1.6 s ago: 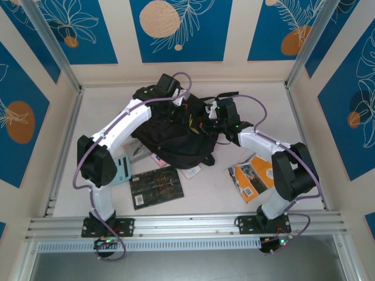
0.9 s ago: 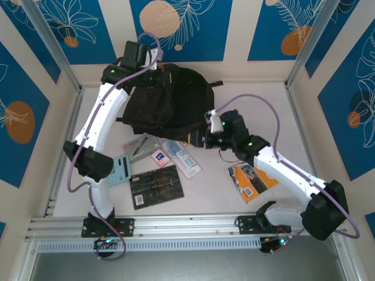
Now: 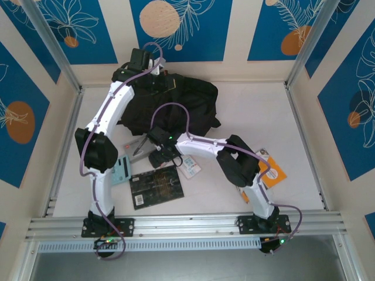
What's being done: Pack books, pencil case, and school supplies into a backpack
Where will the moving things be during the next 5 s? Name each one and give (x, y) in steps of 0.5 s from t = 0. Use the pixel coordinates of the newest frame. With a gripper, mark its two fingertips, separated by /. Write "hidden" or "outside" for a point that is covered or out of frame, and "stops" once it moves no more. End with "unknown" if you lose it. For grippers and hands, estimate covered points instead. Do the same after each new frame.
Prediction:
black backpack: (169, 106) (169, 106) (168, 106) (168, 106) (167, 112) (166, 117) stops
small pink box: (160, 158) (171, 140) (182, 122) (193, 104) hidden hidden hidden hidden hidden hidden hidden
robot's left gripper: (164, 84)/(165, 84) (165, 84)/(165, 84) (161, 78)/(161, 78) (160, 78)/(160, 78) (163, 79)/(164, 79) (161, 87)/(171, 83) (161, 94)/(170, 92) (162, 91)/(163, 91) (156, 90)/(156, 90) (160, 92)/(160, 92) (161, 93)/(161, 93)
robot's right gripper: (159, 156)/(173, 149) (163, 154)/(170, 150) (181, 128)/(188, 126) (197, 101)/(202, 102) (177, 98)/(189, 103) (173, 105)/(181, 111) (173, 103)/(180, 109) (178, 106)/(185, 112) (158, 140)/(167, 140) (132, 164)/(140, 162) (128, 166)/(137, 165)

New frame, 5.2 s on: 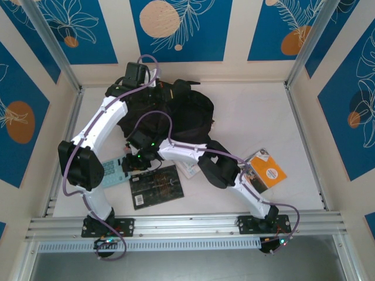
black backpack: (167, 116) (167, 116) (167, 116) (167, 116) (167, 116) (167, 116) (166, 115) (165, 113) (163, 110) (160, 111) (157, 113)
light blue calculator: (114, 172) (115, 172) (143, 166) (178, 159) (200, 121) (200, 111) (189, 110) hidden hidden hidden hidden
gray pen case: (142, 148) (142, 148) (145, 150) (148, 152) stops
robot's left gripper: (161, 94)/(161, 94) (161, 94)/(161, 94) (159, 93)/(159, 93) (157, 93)/(157, 93) (157, 94)/(157, 93) (160, 92)/(160, 92) (162, 88)/(162, 88) (160, 84)/(160, 84) (162, 81)/(162, 81) (144, 76)/(145, 76) (131, 84)/(131, 84)
robot's right gripper: (126, 165)/(134, 164) (128, 165)/(129, 165) (150, 162)/(152, 162) (195, 160)/(197, 160) (219, 124)/(220, 125) (217, 111)/(219, 112) (205, 108)/(206, 109) (187, 108)/(188, 109) (163, 103)/(166, 105) (148, 93)/(156, 102) (162, 104)/(180, 110)

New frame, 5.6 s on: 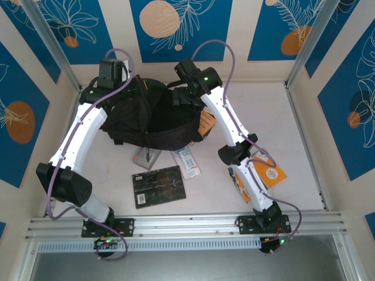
black backpack: (154, 115) (154, 115) (155, 117) (149, 112) (129, 109) (128, 112) stops
gray pen case: (149, 152) (149, 152) (149, 152) (149, 152) (149, 152) (149, 152) (149, 152) (149, 152) (150, 152) (158, 152) (166, 154)
robot's left gripper: (130, 84)/(130, 84) (131, 84)/(131, 84) (134, 86)/(135, 86) (114, 81)/(114, 81) (105, 84)/(105, 84) (117, 103)/(118, 103) (120, 109)/(121, 109) (120, 108)/(120, 108) (117, 108)/(117, 107) (121, 106)/(121, 106) (121, 105)/(121, 105)
robot's right gripper: (185, 96)/(207, 96) (213, 98)/(236, 96) (240, 134)/(262, 137) (217, 134)/(227, 137) (198, 136)/(206, 139) (160, 149)/(170, 149) (132, 153)/(141, 152) (124, 158)/(133, 155) (121, 153)/(131, 148) (141, 160)/(150, 153) (158, 160)/(170, 149)

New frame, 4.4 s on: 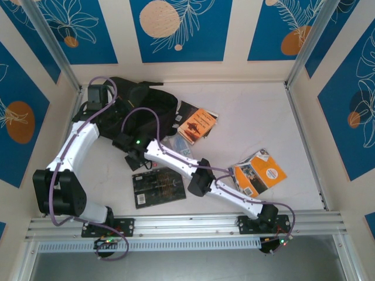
black backpack: (128, 112) (129, 112) (130, 113) (130, 115) (132, 118) (134, 119) (140, 125) (146, 130) (154, 138) (158, 143) (158, 142)
gray pen case: (156, 152) (166, 153) (168, 155) (170, 156) (172, 157) (175, 156) (194, 147) (212, 138) (220, 132) (201, 126) (185, 136)
dark green book with barcode: (159, 187) (162, 190) (163, 191) (164, 192) stops
robot's left gripper: (120, 107)/(120, 106) (121, 105)/(121, 105) (122, 104)/(122, 104) (127, 106)/(127, 106) (130, 110)/(130, 110) (130, 111)/(131, 111) (127, 100)/(127, 99) (130, 100)/(130, 100) (146, 113)/(146, 113) (152, 120)/(152, 119) (149, 115)/(149, 114)
robot's right gripper: (138, 159)/(147, 153) (153, 161)/(164, 150) (184, 157)/(200, 147) (175, 153)/(194, 147) (166, 158)/(184, 150) (170, 158)/(183, 152) (183, 151)/(197, 146) (213, 136)/(229, 135) (216, 135)/(232, 134) (198, 125)/(212, 127) (182, 133)/(195, 137)

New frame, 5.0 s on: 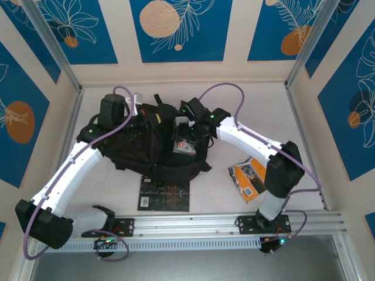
black backpack: (158, 142) (157, 136) (158, 135) (158, 136) (158, 141) (159, 142) (159, 142) (159, 142) (158, 141) (156, 141) (127, 138)
gray pen case: (185, 136) (178, 139) (166, 139) (159, 140) (159, 144) (160, 144) (160, 145) (160, 145) (159, 146) (158, 147) (127, 141)
robot's left gripper: (149, 115)/(149, 115) (147, 103)/(148, 103) (154, 101)/(154, 101) (149, 107)/(149, 107) (142, 121)/(142, 121) (139, 125)/(140, 125) (144, 127)/(145, 127) (143, 127)/(143, 127) (129, 118)/(129, 118) (122, 117)/(122, 117) (92, 107)/(92, 107)
robot's right gripper: (182, 133)/(195, 136) (175, 139)/(188, 142) (151, 138)/(169, 144) (163, 136)/(181, 140) (184, 127)/(202, 128) (209, 134)/(226, 136) (215, 146)/(234, 148) (214, 148)/(232, 151) (218, 144)/(235, 148) (219, 148)/(236, 151) (216, 147)/(233, 151)

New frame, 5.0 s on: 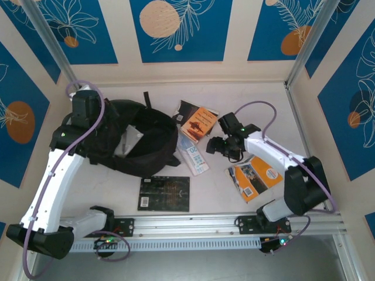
black backpack: (127, 138) (125, 140) (123, 142) (123, 142) (123, 142) (123, 142) (122, 142) (127, 138) (136, 137) stops
gray pen case: (127, 141) hidden hidden hidden hidden hidden hidden hidden (137, 143) stops
clear plastic geometry set: (191, 153) (187, 154) (184, 154) (184, 154) (183, 154) (179, 154) (175, 154) (184, 148) (196, 132) (181, 126) (163, 133)
robot's left gripper: (92, 107)/(92, 107) (123, 125)/(123, 125) (132, 125)/(133, 125) (133, 126)/(133, 126) (134, 126)/(134, 126) (134, 127)/(135, 126) (135, 127)/(135, 127) (124, 111)/(124, 111) (127, 111)/(127, 111) (132, 115)/(132, 115) (132, 114)/(132, 114)
robot's right gripper: (216, 147)/(232, 151) (199, 149)/(214, 152) (185, 150)/(198, 155) (185, 148)/(196, 152) (185, 150)/(196, 153) (179, 149)/(188, 153) (180, 154)/(182, 155) (191, 145)/(191, 146) (211, 131)/(211, 131) (184, 124)/(184, 124) (166, 135)/(166, 135)

